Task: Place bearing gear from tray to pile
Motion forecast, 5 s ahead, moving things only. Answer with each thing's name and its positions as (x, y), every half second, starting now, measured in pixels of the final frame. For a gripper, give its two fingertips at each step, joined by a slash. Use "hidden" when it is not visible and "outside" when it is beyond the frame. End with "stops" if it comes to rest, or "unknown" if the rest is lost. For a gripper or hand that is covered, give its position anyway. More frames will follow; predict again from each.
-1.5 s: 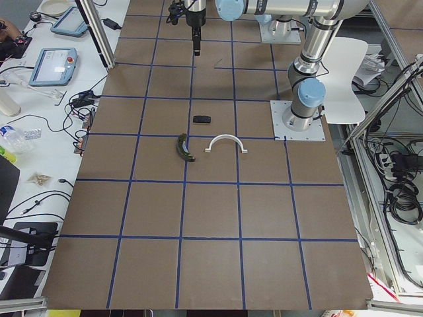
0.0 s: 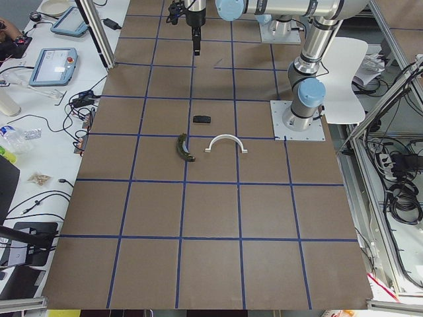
robot's left gripper: (197, 56)/(197, 42) (197, 56)/(197, 42) (197, 56)/(198, 42) (197, 56)/(198, 42) (196, 56)/(198, 42) (196, 56)/(197, 42) (196, 56)/(197, 42) (197, 56)/(198, 42) (197, 54)/(197, 41) (198, 50)/(197, 38) (202, 60)/(201, 50)
robot's right gripper: outside outside outside (198, 11)/(199, 9) (199, 37)/(200, 34) (206, 60)/(208, 57) (202, 60)/(204, 55) (196, 42)/(198, 33) (201, 9)/(198, 1) outside outside

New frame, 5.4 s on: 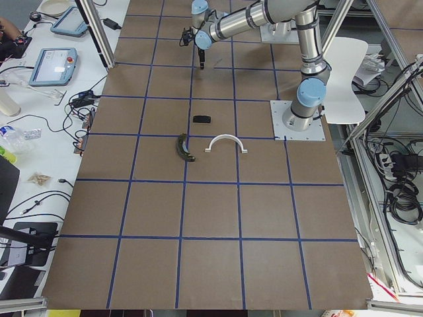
small black bearing gear: (202, 67) (202, 67) (202, 67) (202, 67) (201, 67) (200, 73) (200, 81) (202, 97) (204, 110) (206, 122) (207, 129)
robot's left gripper: (202, 65)/(201, 55) (202, 68)/(201, 58) (203, 70)/(202, 61) (203, 69)/(202, 65) (202, 67)/(202, 65) (200, 68)/(200, 66) (201, 82)/(201, 80) (202, 100)/(203, 97) (206, 121)/(207, 118) (207, 128)/(208, 125) (208, 131)/(208, 125)
robot's right gripper: outside outside outside outside outside outside outside outside (198, 7)/(198, 5) (197, 34)/(198, 32) (205, 60)/(206, 57)

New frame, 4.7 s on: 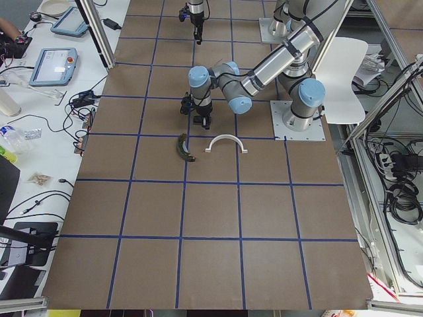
small black bearing gear: (199, 43) hidden hidden hidden hidden (204, 79) (204, 78) (205, 78) (203, 75) (204, 86) (205, 103)
robot's left gripper: (208, 129)/(208, 126) (208, 132)/(208, 122) (203, 128)/(203, 113) (199, 107)/(198, 94) (199, 86)/(198, 74) (204, 80)/(204, 70) (205, 80)/(205, 71) (205, 80)/(205, 72) (204, 78)/(204, 75) (201, 80)/(201, 78) (201, 102)/(201, 99)
robot's right gripper: (200, 45)/(201, 42) (206, 65)/(207, 63) (206, 69)/(208, 63) (198, 54)/(200, 45) (194, 26)/(194, 18) (201, 1)/outside outside outside outside outside outside

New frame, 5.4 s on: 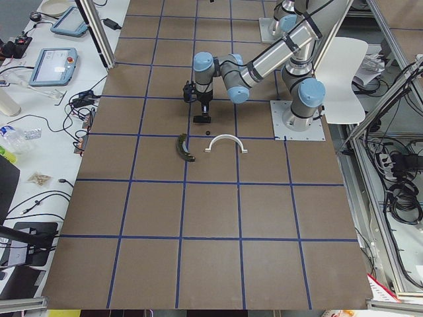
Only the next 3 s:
small black bearing gear: (206, 116) (208, 125) stops
robot's left gripper: (206, 120)/(206, 116) (208, 127)/(208, 124) (208, 128)/(208, 123) (204, 119)/(204, 108) (205, 82)/(204, 69) (214, 58)/(214, 45) (206, 51)/(208, 37)
robot's right gripper: (213, 3)/outside (213, 3)/outside (213, 3)/outside (213, 2)/outside (205, 0)/outside outside outside

